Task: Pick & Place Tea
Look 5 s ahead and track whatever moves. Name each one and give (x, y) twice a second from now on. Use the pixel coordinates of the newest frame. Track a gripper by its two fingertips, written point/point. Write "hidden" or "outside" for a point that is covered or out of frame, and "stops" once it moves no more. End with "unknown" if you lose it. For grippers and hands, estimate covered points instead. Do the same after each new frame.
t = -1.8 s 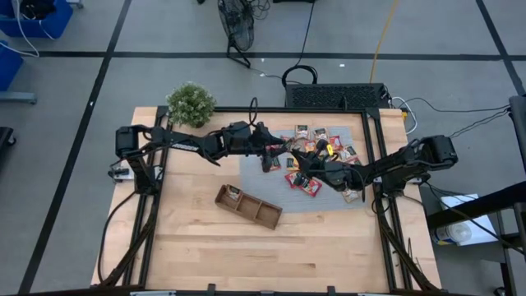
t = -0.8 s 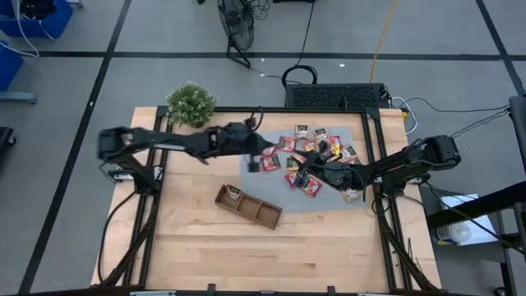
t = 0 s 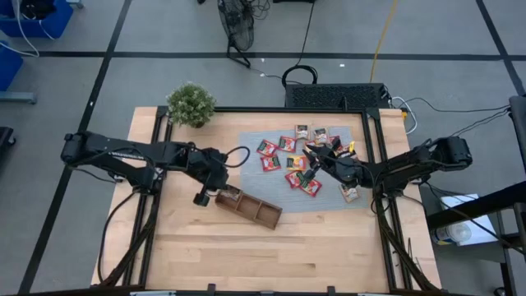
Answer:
robot's left gripper: (229, 189)/(229, 189) (231, 193)/(231, 193) (231, 193)/(231, 193) (236, 184)/(235, 186) (237, 180)/(235, 186) (233, 161)/(232, 168) (223, 141)/(223, 148) stops
robot's right gripper: (302, 148)/(305, 145) (301, 149)/(304, 145) (301, 149)/(304, 145) (301, 148)/(304, 145) (301, 148)/(304, 145) (299, 155)/(302, 151) (303, 173)/(306, 165) (346, 182)/(355, 175) (349, 197)/(359, 192) (351, 197)/(361, 193) (352, 196)/(354, 195)

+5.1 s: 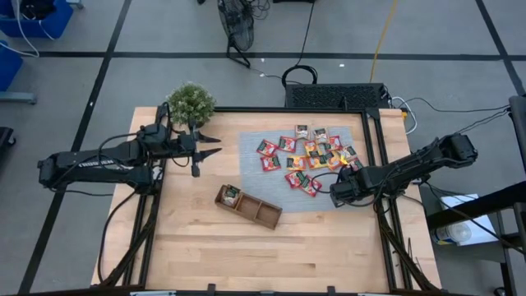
beige tea bag: hidden hidden (294, 168) (288, 165) (288, 164) (288, 164) (288, 164) (288, 164) (285, 164) (261, 176) (230, 196)
robot's left gripper: (223, 141)/(223, 148) (223, 141)/(223, 148) (223, 141)/(223, 149) (222, 138)/(223, 145) (255, 147)/(255, 153) (279, 149)/(281, 159) (287, 157)/(289, 166) (287, 161)/(289, 170) (288, 160)/(288, 165) (269, 159)/(269, 159) (224, 197)/(224, 197)
robot's right gripper: (352, 195)/(353, 195) (316, 182)/(317, 182) (291, 171)/(291, 171) (287, 167)/(287, 167) (287, 167)/(287, 166) (287, 167)/(287, 166) (287, 167)/(288, 167) (287, 166)/(287, 166) (287, 166)/(287, 166) (284, 174)/(285, 170) (282, 179)/(284, 175)

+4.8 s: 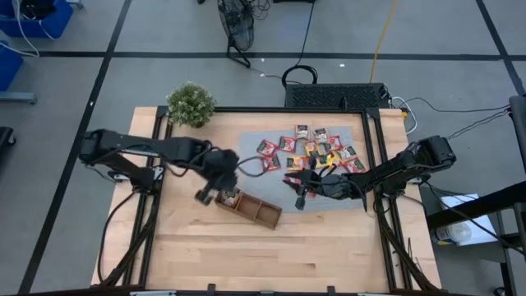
robot's left gripper: (229, 189)/(229, 189) (225, 199)/(225, 199) (228, 200)/(227, 200) (227, 197)/(227, 198) (234, 188)/(233, 192) (234, 175)/(233, 183) (223, 199)/(223, 199) (227, 202)/(227, 202) stops

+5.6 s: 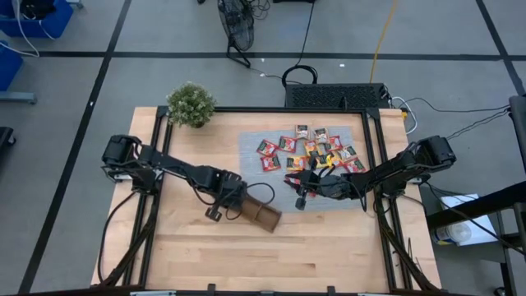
robot's left gripper: (231, 201)/(231, 201) (234, 199)/(234, 199) (236, 197)/(235, 200) (243, 197)/(242, 199) (232, 168)/(232, 169) (226, 157)/(226, 160) stops
robot's right gripper: (283, 180)/(284, 176) (283, 180)/(284, 176) (283, 180)/(284, 176) (283, 180)/(285, 176) (286, 181)/(287, 177) (297, 174)/(299, 169) (323, 152)/(333, 144) (336, 156)/(345, 150) (338, 157)/(347, 153) (339, 156)/(346, 153) (342, 156)/(342, 156)

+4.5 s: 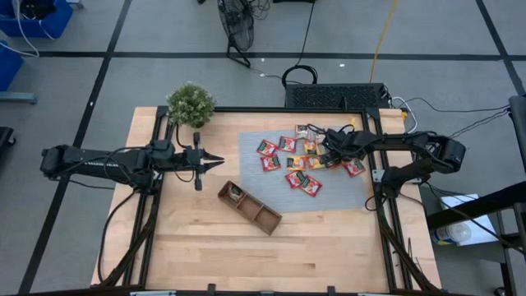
beige tea bag: hidden hidden (293, 177) (285, 173) (274, 169) (265, 165) (265, 163) (259, 161) (242, 181) (233, 193) (233, 193)
robot's left gripper: (226, 159)/(226, 161) (226, 159)/(226, 161) (226, 157)/(226, 159) (233, 141)/(234, 143) (256, 151)/(258, 160) (263, 155)/(265, 163) (263, 160)/(263, 162) (255, 153)/(255, 154) (229, 191)/(229, 191) stops
robot's right gripper: (339, 156)/(346, 153) (342, 156)/(342, 156) (316, 144)/(316, 144) (279, 159)/(279, 158) (267, 165)/(267, 165) (267, 166)/(267, 166) (267, 166)/(267, 166) (266, 176)/(267, 174) (270, 176)/(271, 173) stops

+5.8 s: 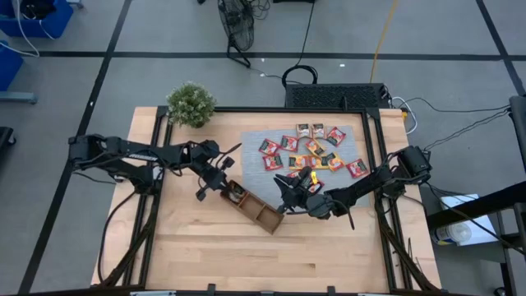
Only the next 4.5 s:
robot's left gripper: (233, 192)/(233, 192) (239, 185)/(238, 186) (240, 184)/(240, 185) (242, 182)/(239, 187) (240, 169)/(238, 179) (230, 197)/(230, 198) (231, 197)/(231, 197) (232, 201)/(232, 201) (235, 201)/(235, 201) (238, 196)/(237, 196)

